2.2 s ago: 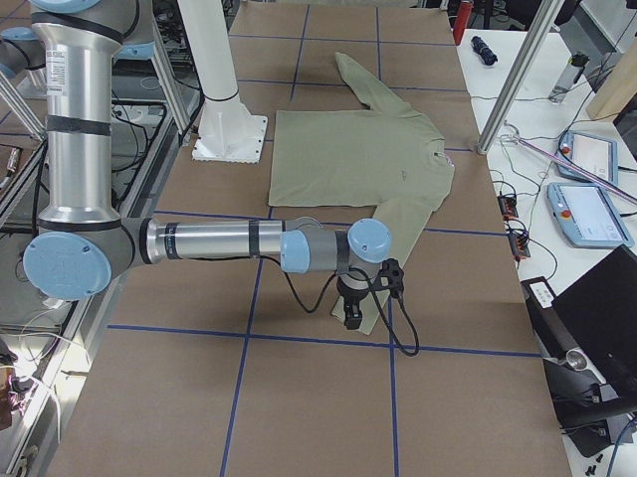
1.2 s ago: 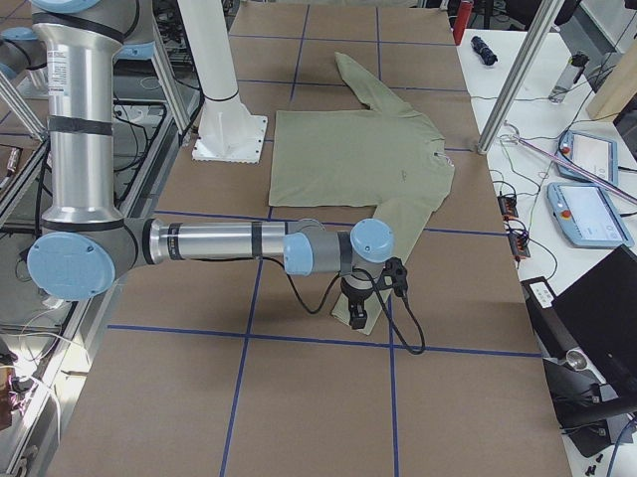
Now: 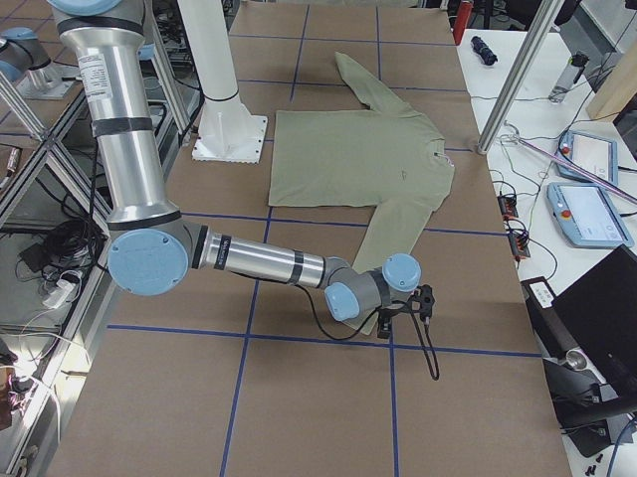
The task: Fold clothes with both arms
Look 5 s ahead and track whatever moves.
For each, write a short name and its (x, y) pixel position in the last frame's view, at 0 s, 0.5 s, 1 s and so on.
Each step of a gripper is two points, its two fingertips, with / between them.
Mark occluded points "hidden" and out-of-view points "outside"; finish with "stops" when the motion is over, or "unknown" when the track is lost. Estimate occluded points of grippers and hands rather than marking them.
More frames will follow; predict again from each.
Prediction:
olive green long-sleeve shirt: (369, 165) (369, 165) (369, 165) (369, 164) (369, 162) (369, 161) (365, 156) (363, 153) stops
robot's left gripper: outside/(357, 2) outside/(357, 2) outside/(358, 1) outside/(358, 1) outside/(358, 1) outside/(358, 1) outside/(357, 1) outside/(357, 1) outside/(357, 2) (358, 8)/(355, 14) (350, 32)/(350, 37)
robot's right gripper: (383, 301)/(382, 330) (373, 311)/(369, 338) (369, 315)/(365, 337) (367, 320)/(365, 333) (369, 308)/(369, 309) (373, 226)/(373, 227) (390, 119)/(389, 120) (389, 83)/(389, 83) (383, 76)/(381, 81) (386, 60)/(379, 80) (393, 89)/(385, 111)

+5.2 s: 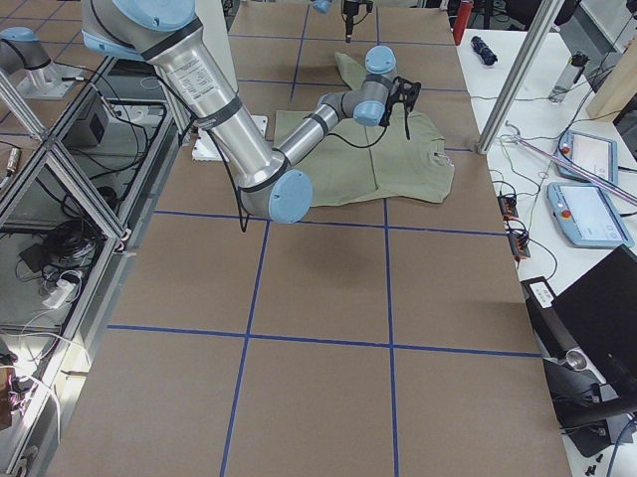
robot's left gripper: (347, 40)/(347, 45) (342, 51)/(342, 55) (344, 55)/(344, 60) (344, 59)/(344, 59) (344, 56)/(344, 56) (368, 56)/(368, 56) (392, 85)/(393, 85) (393, 150)/(393, 150) (387, 158)/(394, 157) (373, 128)/(381, 124) (357, 94)/(361, 91)
robot's right gripper: (396, 101)/(387, 124) (395, 113)/(386, 135) (394, 114)/(385, 136) (394, 115)/(385, 137) (394, 118)/(385, 141) (401, 151)/(396, 176) (407, 190)/(404, 217) (409, 203)/(407, 232) (407, 206)/(404, 235) (388, 187)/(382, 213) (330, 158)/(321, 179)

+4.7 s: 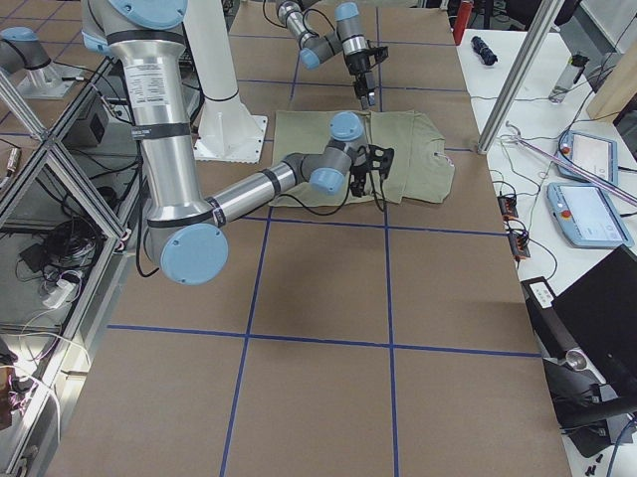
robot's left gripper: (367, 113)/(373, 110) (355, 91)/(359, 88) (352, 88)/(356, 85) (351, 89)/(356, 85) (351, 88)/(356, 85) (350, 89)/(356, 86) (335, 92)/(342, 91) (294, 103)/(300, 107) (284, 108)/(288, 113) (281, 110)/(285, 115) (282, 115)/(282, 115)
robot's right gripper: (372, 173)/(365, 197) (312, 159)/(303, 178) (287, 179)/(276, 194) (280, 192)/(268, 206) (277, 197)/(267, 209) (270, 202)/(270, 202) (268, 187)/(268, 188) stops

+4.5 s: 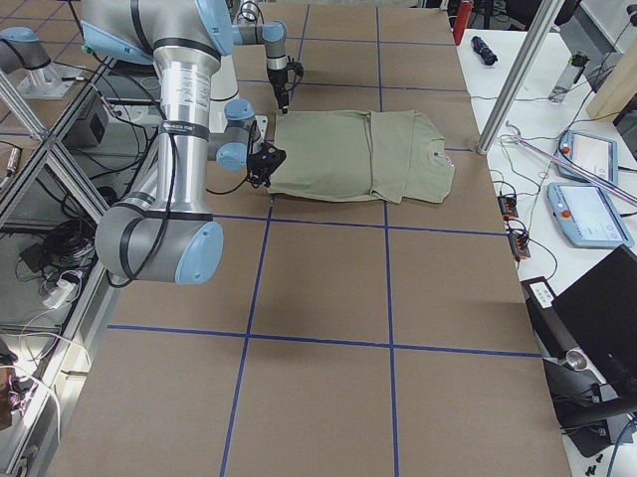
olive green long-sleeve shirt: (360, 155) (357, 153) (354, 150) (351, 149) (350, 149) (352, 150) (365, 152) (373, 153) stops
robot's left gripper: (281, 110)/(285, 115) (282, 115)/(282, 115) (279, 101)/(280, 101) (275, 85)/(275, 85) (274, 72)/(275, 72) (317, 76)/(317, 77) (361, 85)/(361, 85) (385, 89)/(385, 89) (395, 98)/(395, 98) (400, 102)/(400, 102) (401, 101)/(402, 102)
robot's right gripper: (268, 186)/(268, 187) (268, 186)/(267, 187) (265, 173)/(264, 173) (248, 160)/(248, 161) (247, 157)/(246, 157) (292, 163)/(292, 164) (352, 166)/(352, 166) (391, 180)/(391, 180) (407, 189)/(406, 189) (409, 190)/(408, 191) (411, 190)/(410, 194)

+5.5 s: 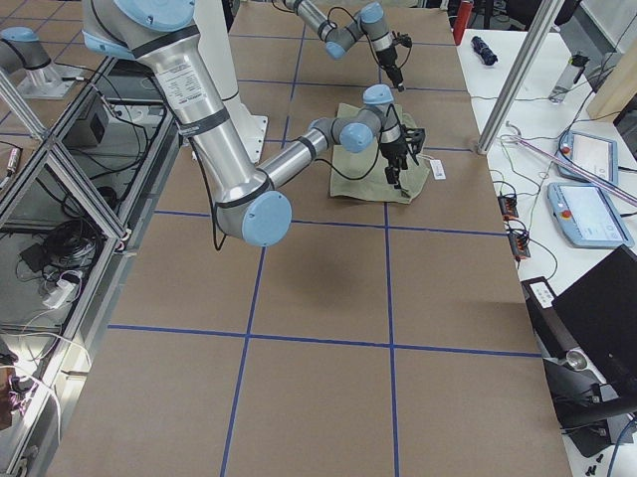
olive green long-sleeve shirt: (377, 153) (377, 153) (377, 153) (377, 153) (377, 153) (377, 152) (377, 152) (350, 161) (320, 167) (290, 174) (288, 174)
robot's left gripper: (397, 91)/(401, 94) (392, 85)/(396, 88) (391, 85)/(395, 88) (391, 85)/(395, 88) (392, 84)/(396, 87) (392, 84)/(396, 87) (392, 83)/(396, 86) (388, 79)/(391, 81) (372, 76)/(376, 77) (361, 80)/(366, 80) (339, 87)/(345, 87)
robot's right gripper: (406, 172)/(401, 188) (364, 165)/(351, 183) (343, 173)/(327, 188) (340, 183)/(326, 196) (340, 186)/(328, 198) (335, 195)/(332, 197) (327, 186)/(326, 187) (282, 177)/(281, 177) (231, 177)/(231, 178) (205, 178)/(204, 179) (236, 158)/(222, 171)

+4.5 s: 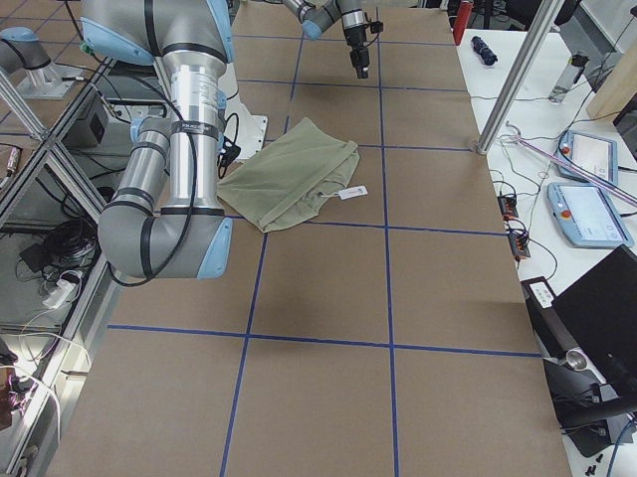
olive green long-sleeve shirt: (288, 174) (288, 174) (288, 174) (288, 174) (288, 174) (288, 173) (288, 173) (308, 167) (356, 152) (367, 149) (367, 149)
robot's left gripper: (360, 81)/(365, 81) (338, 87)/(344, 88) (323, 97)/(331, 99) (308, 107)/(316, 110) (298, 117)/(305, 120) (300, 121)/(306, 124) (305, 124)/(307, 125) (339, 115)/(339, 115) (410, 111)/(411, 111) (424, 109)/(427, 109) (394, 91)/(400, 91)
robot's right gripper: (205, 177)/(203, 179) (241, 156)/(226, 170) (306, 143)/(292, 162) (335, 143)/(323, 164) (338, 148)/(326, 168) (338, 150)/(326, 170) (337, 150)/(325, 170) (338, 150)/(326, 170) (338, 149)/(326, 169) (338, 140)/(327, 160) (328, 142)/(319, 161)

